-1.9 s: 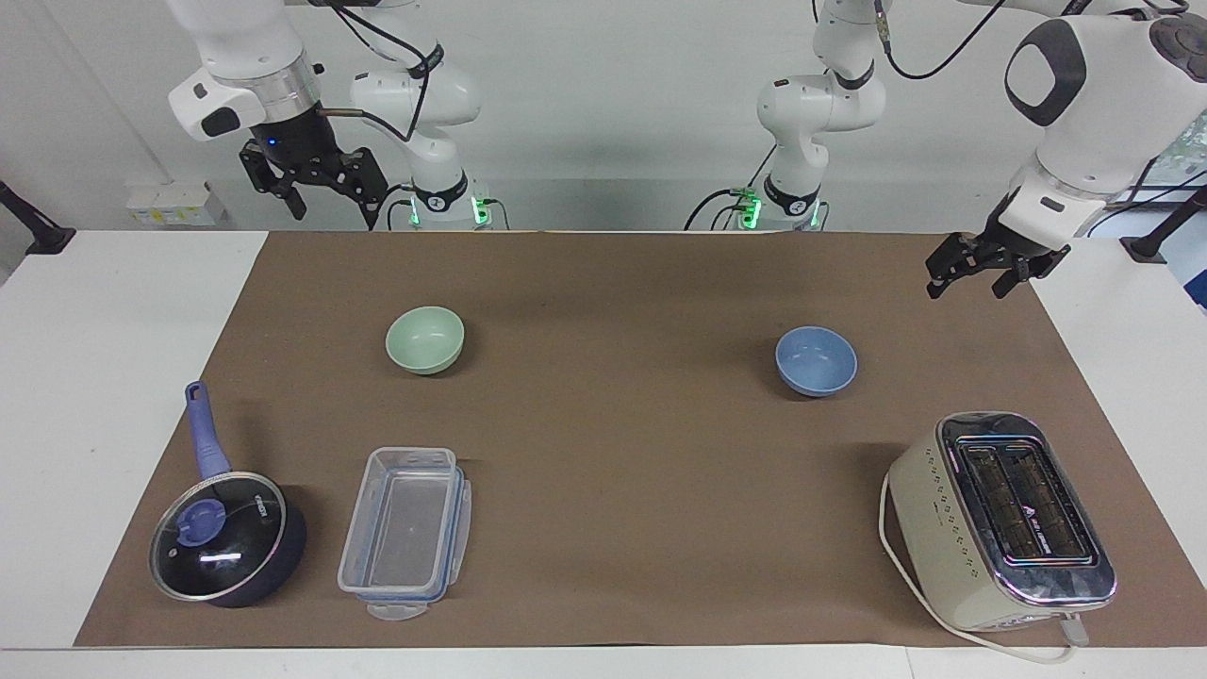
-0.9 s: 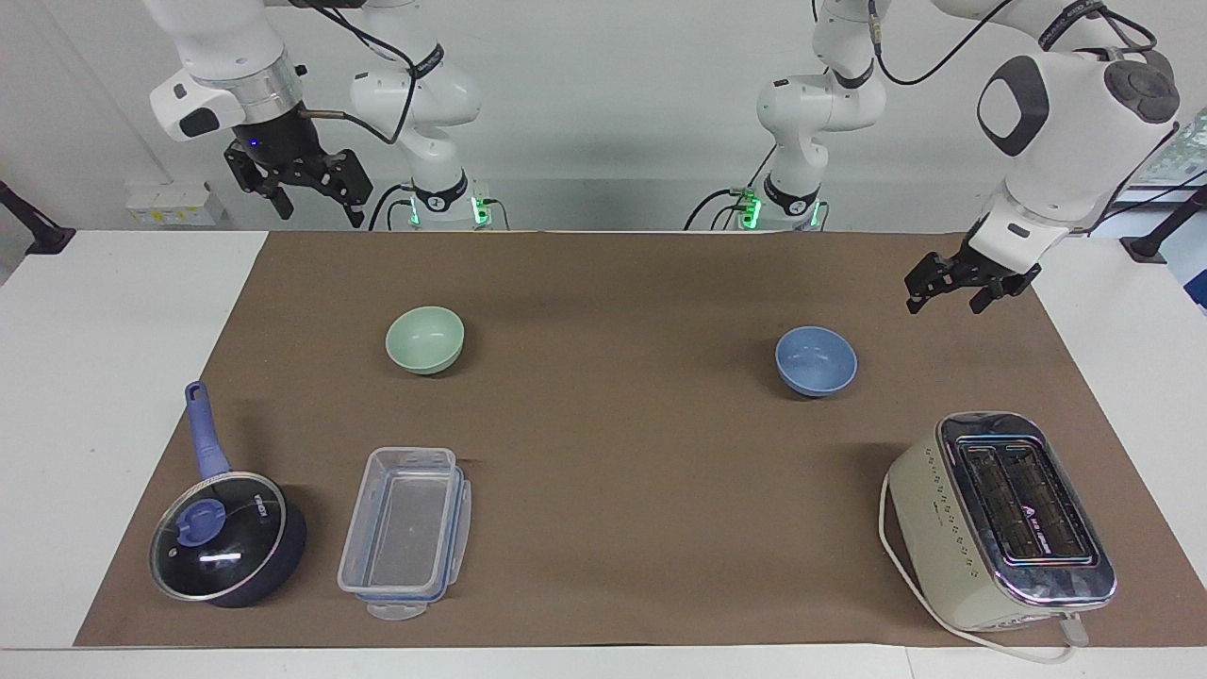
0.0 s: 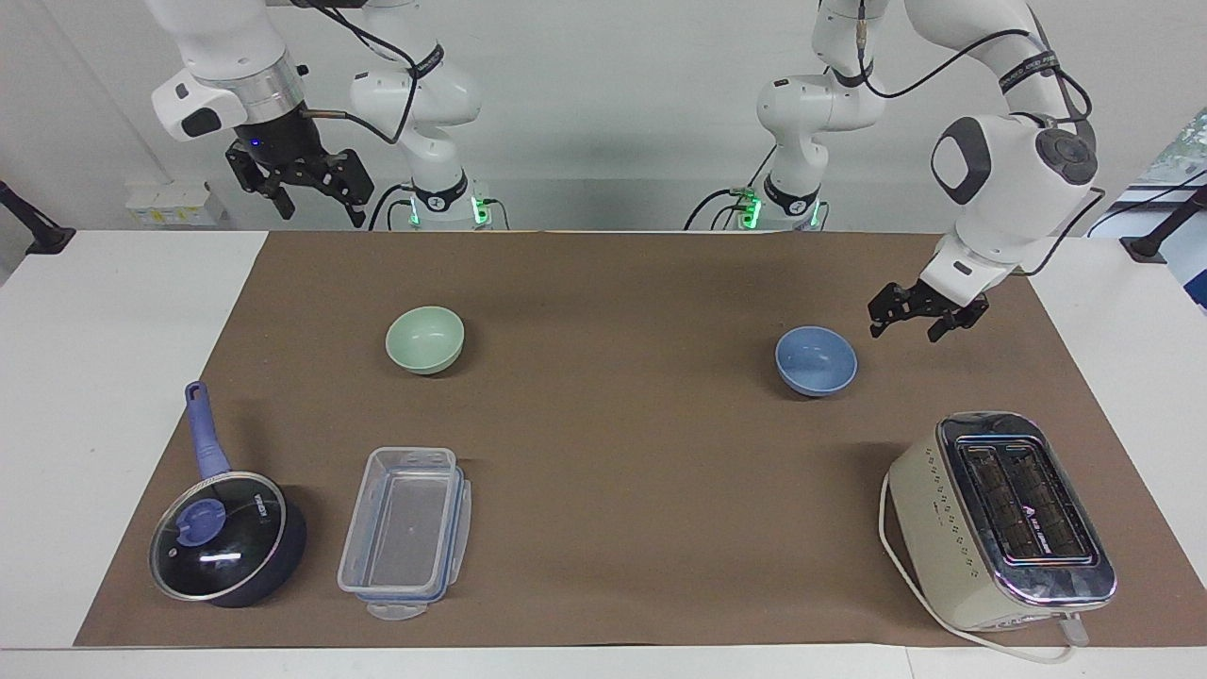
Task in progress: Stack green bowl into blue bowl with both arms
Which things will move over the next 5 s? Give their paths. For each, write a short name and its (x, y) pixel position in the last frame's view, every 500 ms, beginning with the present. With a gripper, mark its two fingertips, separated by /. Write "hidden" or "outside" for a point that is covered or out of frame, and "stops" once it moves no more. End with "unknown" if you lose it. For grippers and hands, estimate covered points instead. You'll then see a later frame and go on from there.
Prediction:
blue bowl: (817, 360) (817, 360) (807, 360) (796, 364) (818, 359) (768, 333) (710, 315) (665, 315) (656, 323) stops
robot's left gripper: (856, 345)/(907, 349) (826, 358)/(875, 362) (817, 367)/(848, 370) (834, 370)/(836, 371) (855, 366)/(857, 366) (840, 339)/(842, 340) (733, 326)/(735, 326) (687, 329)/(690, 330) (679, 332)/(699, 336) (699, 324)/(746, 330) (797, 327)/(850, 333)

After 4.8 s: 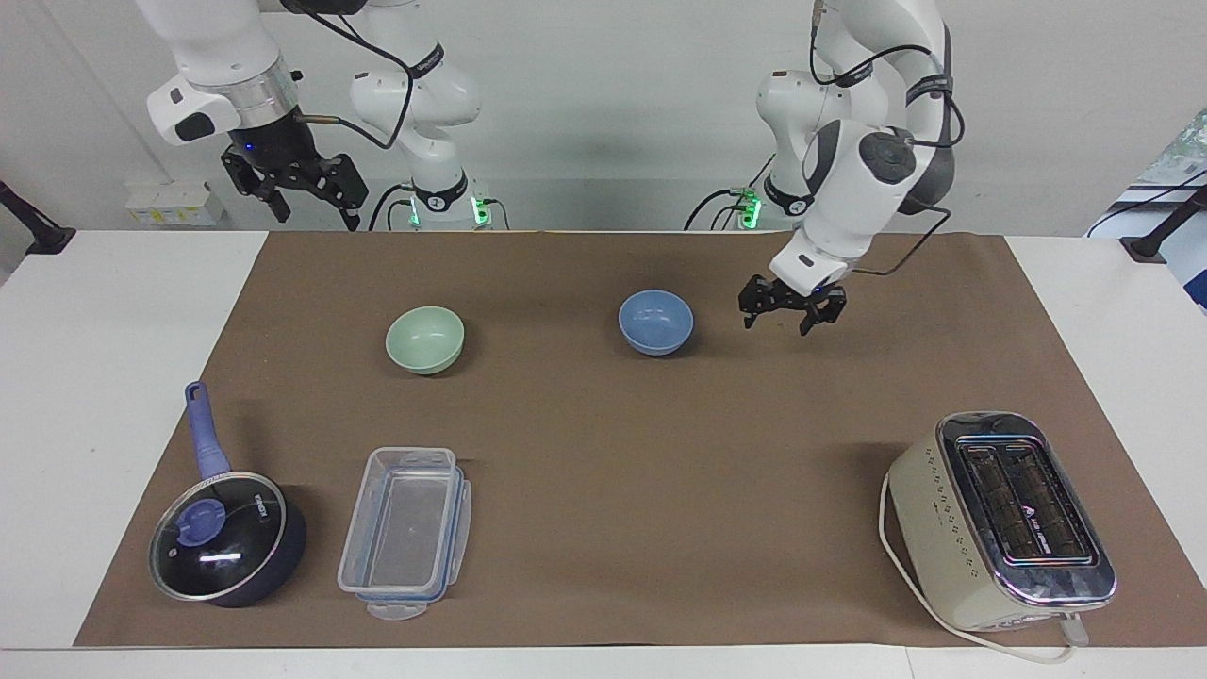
green bowl: (424, 339) (424, 339) (424, 339) (424, 339) (424, 339) (424, 339) (427, 339) (438, 337) (467, 324) (542, 300) (629, 296)
robot's left gripper: (755, 326)/(806, 332) (866, 316)/(923, 323) (914, 292)/(978, 298) (927, 285)/(994, 290) stops
robot's right gripper: (286, 216)/(352, 224) (287, 226)/(354, 231) (311, 266)/(373, 268) (341, 317)/(396, 319) (360, 338)/(410, 340) (367, 340)/(409, 341) (385, 342)/(402, 342) (413, 336)/(416, 336) (496, 308)/(499, 307) (566, 288)/(569, 288) (622, 295)/(625, 295)

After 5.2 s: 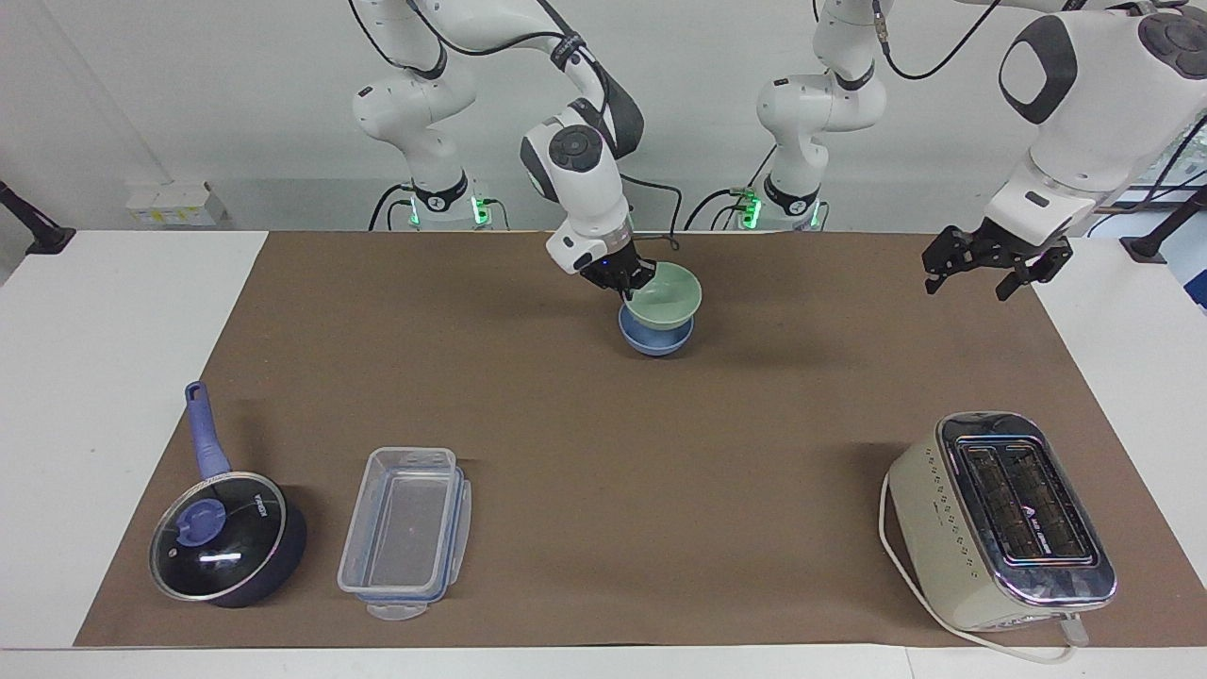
robot's right gripper: (631, 298)/(633, 298) (631, 300)/(634, 300) (629, 309)/(631, 309) (627, 309)/(630, 309) (622, 312)/(625, 312) (615, 311)/(632, 312) (616, 311)/(635, 311) (613, 314)/(629, 314) (609, 316)/(624, 317) (611, 315)/(626, 315) (577, 298)/(597, 297)

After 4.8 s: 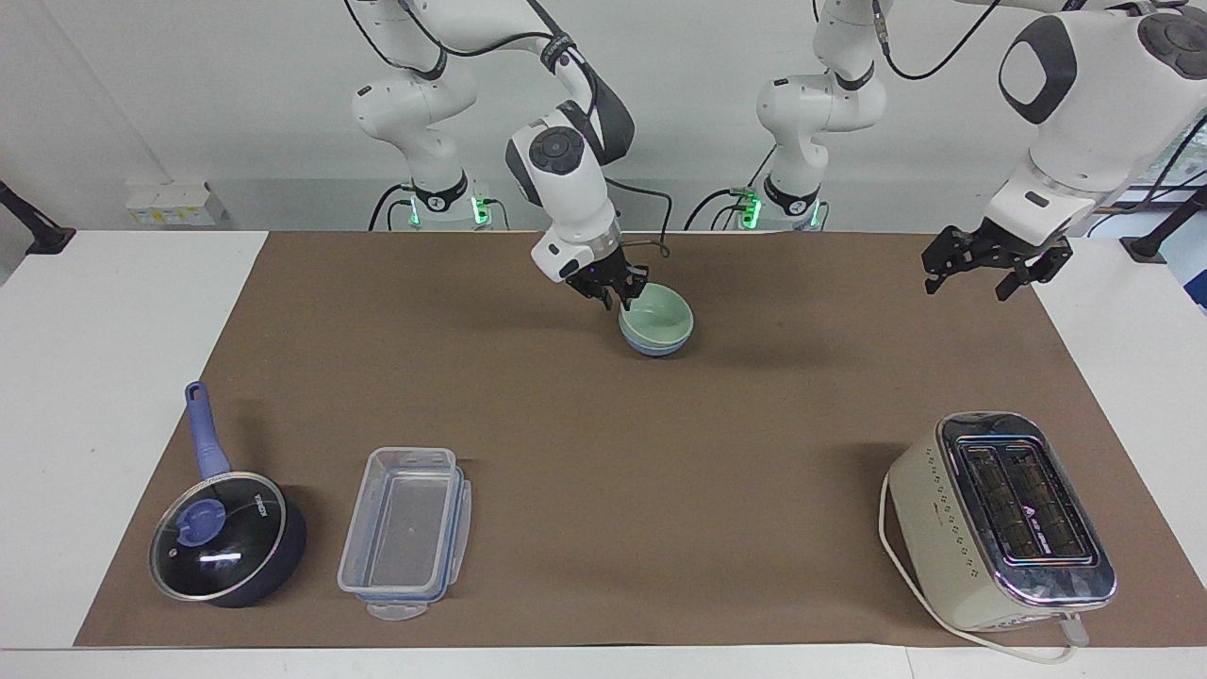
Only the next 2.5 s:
robot's right gripper: (610, 305)/(626, 305) (509, 301)/(537, 299) (368, 287)/(432, 286) (304, 239)/(376, 245) (283, 236)/(352, 240) (292, 232)/(360, 235)

